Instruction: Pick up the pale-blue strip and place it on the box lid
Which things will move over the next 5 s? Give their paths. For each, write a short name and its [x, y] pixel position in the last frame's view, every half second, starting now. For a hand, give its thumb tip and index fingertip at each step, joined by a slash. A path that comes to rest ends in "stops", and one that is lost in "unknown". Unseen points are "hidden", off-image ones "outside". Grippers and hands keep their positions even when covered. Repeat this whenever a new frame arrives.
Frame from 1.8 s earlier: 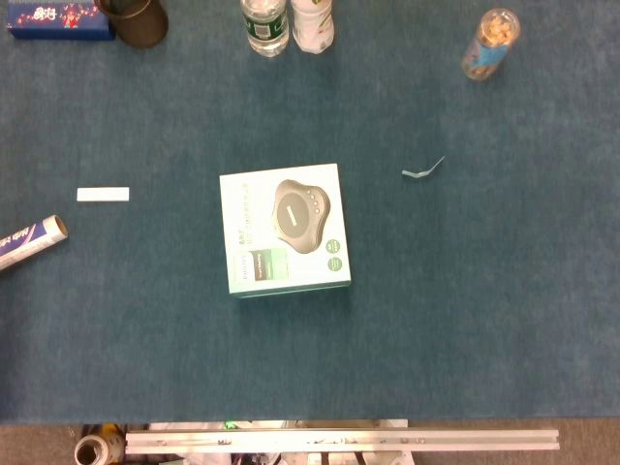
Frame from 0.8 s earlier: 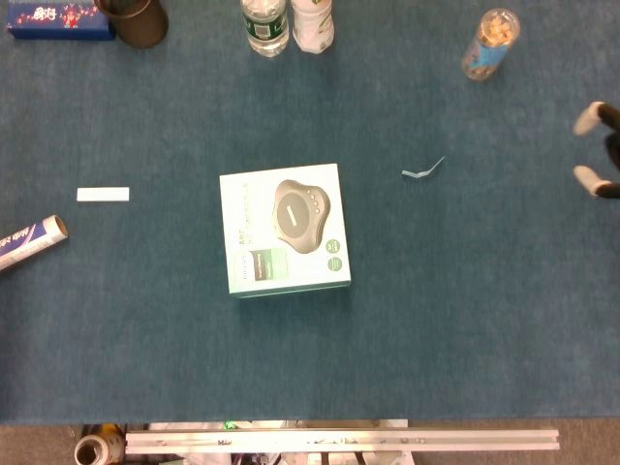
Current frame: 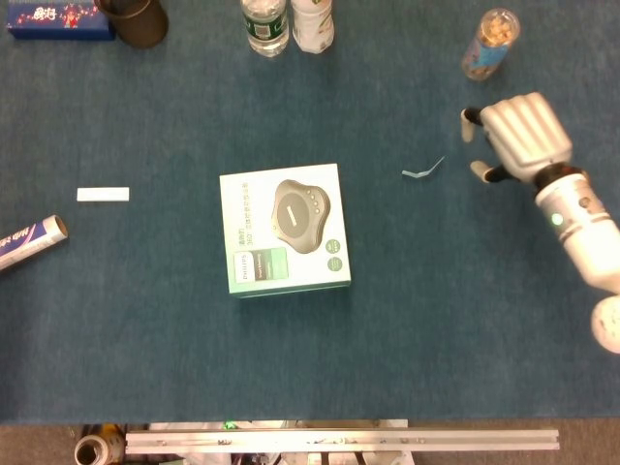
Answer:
pale-blue paper strip: [424, 171] [424, 171] [424, 171] [423, 171] [422, 164] [398, 161] [344, 175] [312, 201] [305, 210] [301, 215] [302, 216]
right robot hand: [474, 165]/[467, 139] [451, 174]/[447, 157] [439, 172]/[433, 155] [435, 168]/[431, 159] [434, 164]/[432, 157] [411, 163]/[408, 156] [361, 176]/[357, 170] [329, 200]/[323, 195] [315, 207]/[307, 205] [309, 210]/[294, 209] [316, 209]/[282, 204]

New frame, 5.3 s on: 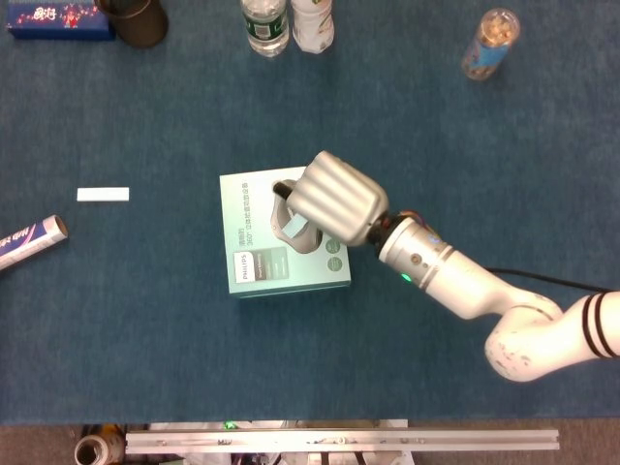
left robot hand: outside outside [11, 248]/[38, 195] [104, 242]/[147, 208] [173, 248]/[229, 206] [217, 255]/[276, 220] [236, 258]/[294, 226] [238, 257]/[293, 224] [240, 254]/[294, 221] [242, 257]/[296, 224] [240, 262]/[294, 228]
right robot hand: [321, 208]/[281, 197] [362, 183]/[328, 142] [453, 144]/[439, 83] [514, 120]/[505, 74] [528, 112]/[521, 65] [536, 112]/[530, 67] [544, 112]/[538, 67] [546, 112]/[541, 68] [551, 112]/[546, 67] [556, 111]/[552, 67] [558, 111]/[554, 67]

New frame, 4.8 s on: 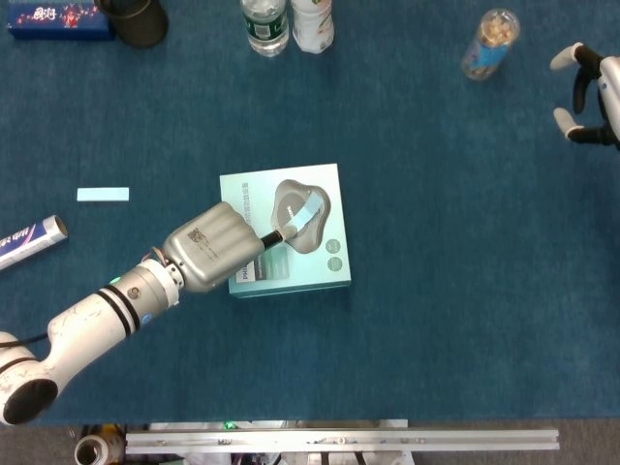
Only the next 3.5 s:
left robot hand: [241, 263]/[294, 230] [239, 260]/[292, 225] [237, 257]/[290, 221] [235, 256]/[290, 219] [210, 239]/[268, 189] [111, 203]/[151, 132] outside outside
right robot hand: [557, 111]/[553, 67] [560, 111]/[556, 66] [561, 111]/[558, 66] [564, 111]/[560, 66] [589, 110]/[587, 64] outside outside outside

